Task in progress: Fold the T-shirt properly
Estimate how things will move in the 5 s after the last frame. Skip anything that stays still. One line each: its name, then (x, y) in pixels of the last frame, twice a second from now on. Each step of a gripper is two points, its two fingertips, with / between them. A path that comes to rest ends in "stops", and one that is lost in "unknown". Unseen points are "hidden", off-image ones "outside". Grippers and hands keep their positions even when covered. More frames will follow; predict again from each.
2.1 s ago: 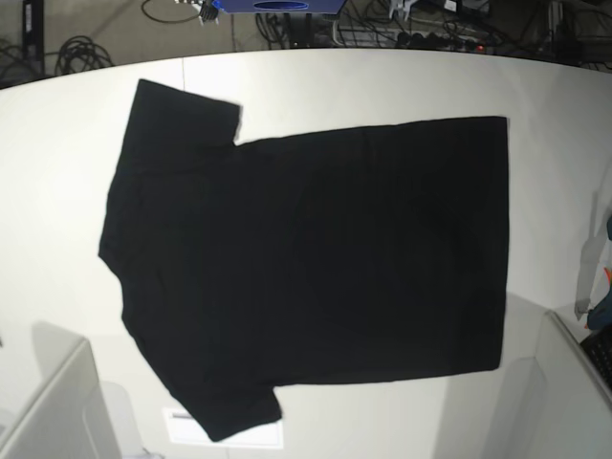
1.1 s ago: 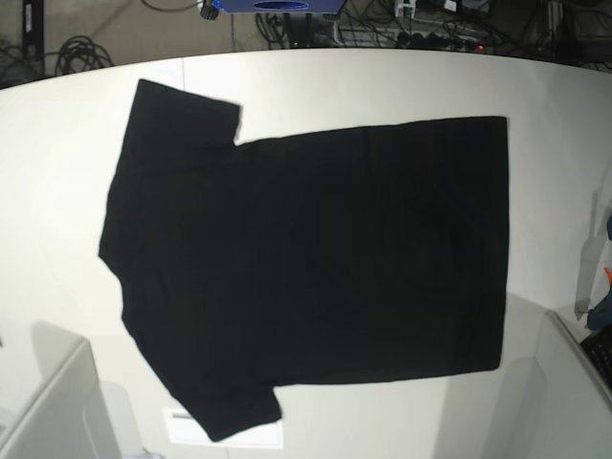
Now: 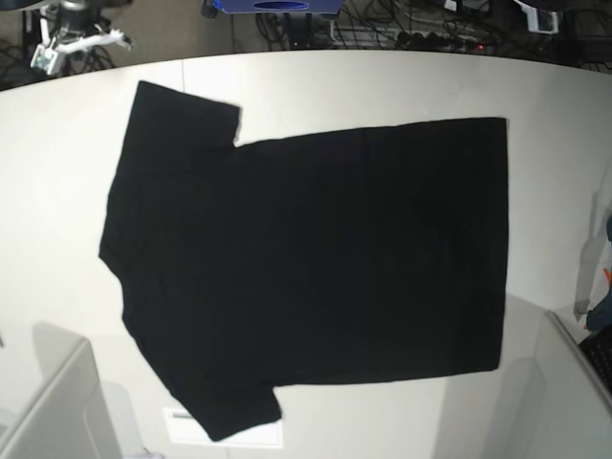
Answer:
black T-shirt: (301, 254) (301, 254) (301, 254) (301, 255) (301, 255) (304, 247) (311, 225) (315, 221) (319, 251) (314, 270) (313, 270)
robot's left gripper: (516, 41)/(516, 41) (537, 72)/(498, 72) (520, 97)/(488, 100) (521, 100)/(491, 107) (514, 119)/(487, 129) (494, 130)/(484, 134) (516, 107)/(515, 107) (521, 112)/(520, 113) (524, 172)/(523, 173) (517, 218)/(516, 218) (512, 221)/(511, 222)
robot's right gripper: (78, 68)/(78, 68) (114, 145)/(98, 130) (134, 153)/(120, 140) (144, 142)/(141, 140) (144, 140)/(144, 140) (144, 141)/(144, 140) (144, 109)/(143, 109) (139, 145)/(138, 144) (139, 228)/(138, 227) (135, 248)/(135, 248) (152, 263)/(152, 263)

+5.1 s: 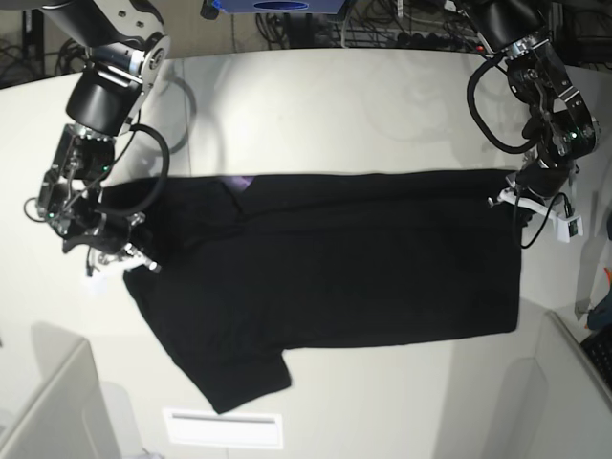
black T-shirt: (313, 270) (313, 270) (313, 270) (313, 270) (313, 270) (313, 270) (317, 245) (323, 179) (329, 165) (335, 153) (335, 153)
robot's left gripper: (514, 221)/(513, 222) (515, 230)/(514, 230) (567, 174)/(541, 191) (533, 154)/(512, 173) (521, 182)/(500, 198) (509, 186)/(508, 187) (522, 154)/(520, 154) (532, 105)/(530, 105) (537, 85)/(535, 85) (577, 84)/(541, 94) outside
robot's right gripper: (157, 267)/(156, 267) (157, 266)/(156, 265) (107, 253)/(95, 240) (118, 178)/(109, 159) (115, 189)/(108, 170) (111, 207)/(109, 187) (110, 158)/(110, 156) (115, 88)/(115, 86) (113, 87)/(112, 85) (105, 98)/(101, 81) (96, 182)/(86, 168)

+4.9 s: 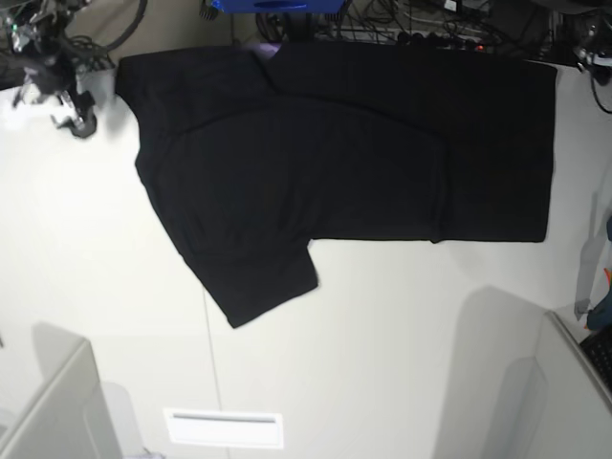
black T-shirt: (335, 153) (335, 153) (335, 153) (335, 153) (335, 154) (334, 155) (332, 159) (330, 164) (330, 165) (327, 155) (321, 135)
robot's left gripper: outside/(603, 82) (606, 103)/(606, 103) (605, 103)/(605, 103) (597, 129)/(596, 129) (579, 227)/(546, 242) (558, 231)/(529, 242) (542, 235)/(541, 236) (548, 244)/(547, 245) (537, 250)/(535, 251) (548, 233)/(547, 234) (558, 179)/(557, 179)
robot's right gripper: (80, 143)/(73, 127) (175, 262)/(158, 250) (197, 277)/(176, 266) (189, 274)/(188, 273) (186, 284)/(185, 283) (186, 283)/(185, 282) (181, 283)/(181, 283) (164, 287)/(163, 287) (158, 280)/(157, 280) (156, 258)/(155, 258) (134, 227)/(133, 227)

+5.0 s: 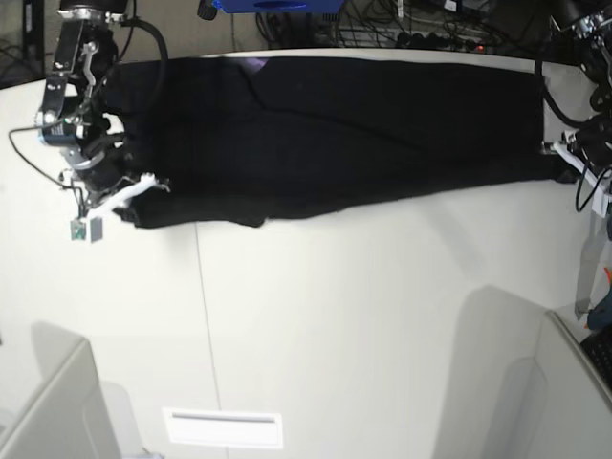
black T-shirt: (321, 135) (321, 120) (327, 113) (327, 110) (328, 109) (330, 116) (333, 127) (311, 192) stops
robot's left gripper: (558, 179)/(557, 179) (553, 138)/(552, 138) (565, 134)/(564, 134) (562, 116)/(561, 116) (569, 106)/(554, 103) (558, 111)/(557, 111) (511, 111)/(511, 111) (471, 178)/(471, 178) (490, 207)/(490, 207) (574, 177)/(562, 177) (544, 187)/(509, 193)
robot's right gripper: (134, 227)/(133, 227) (120, 178)/(120, 178) (122, 136)/(122, 136) (125, 124)/(125, 124) (129, 123)/(121, 116) (161, 136)/(161, 136) (156, 145)/(156, 145) (140, 204)/(140, 204) (132, 214)/(132, 213) (131, 217)/(130, 217) (163, 214)/(162, 214)

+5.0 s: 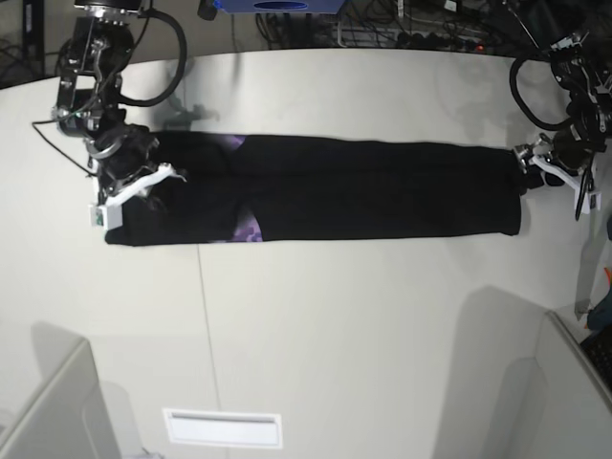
black T-shirt: (308, 190) (309, 189) (322, 187) (293, 188) (272, 186) stops
robot's left gripper: (544, 187)/(509, 193) (512, 184)/(510, 185) (523, 203)/(521, 202) (401, 194)/(399, 193) (328, 186)/(326, 185) (322, 193)/(320, 193) (321, 190)/(319, 189) (331, 194)/(308, 185) (421, 189)/(421, 189) (521, 156)/(520, 156) (497, 159)/(497, 159)
robot's right gripper: (163, 214)/(162, 214) (162, 215)/(162, 215) (161, 215)/(161, 215) (160, 217)/(160, 217) (160, 218)/(160, 218) (160, 217)/(160, 217) (160, 218)/(160, 218) (163, 218)/(163, 218) (128, 228)/(104, 215) (125, 214)/(103, 205) (130, 209)/(108, 201)

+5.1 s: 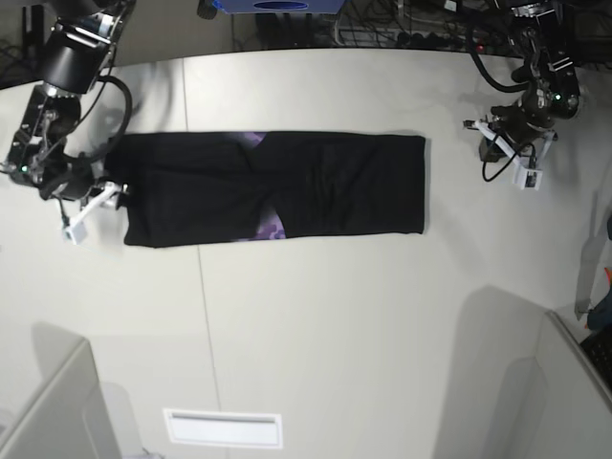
black T-shirt: (271, 186) (272, 186) (265, 190) (267, 196) (287, 197) (300, 198) (304, 195) (304, 194) (307, 192) (312, 189) (316, 187)
robot's left gripper: (481, 161)/(481, 161) (431, 182)/(431, 182) (398, 186)/(398, 186) (358, 189)/(358, 189) (358, 191)/(358, 191) (358, 190)/(358, 190) (360, 187)/(359, 187) (436, 165)/(436, 165) (499, 147)/(499, 147) (491, 150)/(491, 150) (436, 188)/(406, 182)
robot's right gripper: (134, 205)/(112, 199) (152, 197)/(134, 195) (134, 208)/(131, 208) (197, 225)/(193, 226) (305, 221)/(301, 222) (321, 230)/(317, 231) (362, 205)/(359, 206) (354, 199)/(350, 200) (379, 200)/(349, 212) (319, 220)/(318, 220) (234, 229)/(234, 229)

